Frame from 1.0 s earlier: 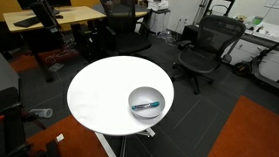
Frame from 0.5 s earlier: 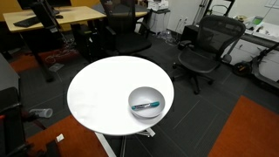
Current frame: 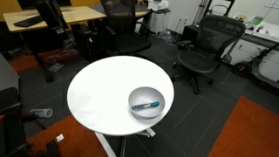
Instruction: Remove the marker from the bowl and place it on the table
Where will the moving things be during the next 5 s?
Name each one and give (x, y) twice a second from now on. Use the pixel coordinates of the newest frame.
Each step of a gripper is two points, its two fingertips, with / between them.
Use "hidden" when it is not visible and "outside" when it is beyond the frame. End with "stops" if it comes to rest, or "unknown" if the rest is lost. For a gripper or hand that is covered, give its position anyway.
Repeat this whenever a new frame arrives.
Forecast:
gripper: (68, 38)/(67, 28) (94, 44)/(92, 32) (122, 63)/(117, 50) (135, 80)/(129, 66) (143, 93)/(137, 78) (148, 101)/(141, 86) (149, 105)/(142, 91) (148, 109)/(142, 94) (152, 110)/(146, 96) (153, 113)/(147, 99) (152, 113)/(148, 103)

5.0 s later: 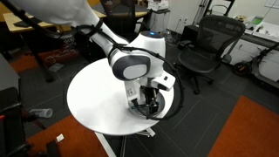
teal marker: (146, 106) (146, 107) (147, 102) (149, 90) (136, 75) (114, 63) (100, 58) (96, 59) (98, 64) (101, 69) (103, 72)
gripper: (152, 113)/(148, 103) (151, 110)/(150, 107) (152, 106)/(151, 103) (153, 93)/(152, 90) (141, 78)/(141, 75) (119, 65)/(119, 63) (101, 59)/(101, 57) (100, 60)/(100, 58) (102, 67)/(101, 65) (105, 70)/(105, 68) (107, 72)/(106, 66)

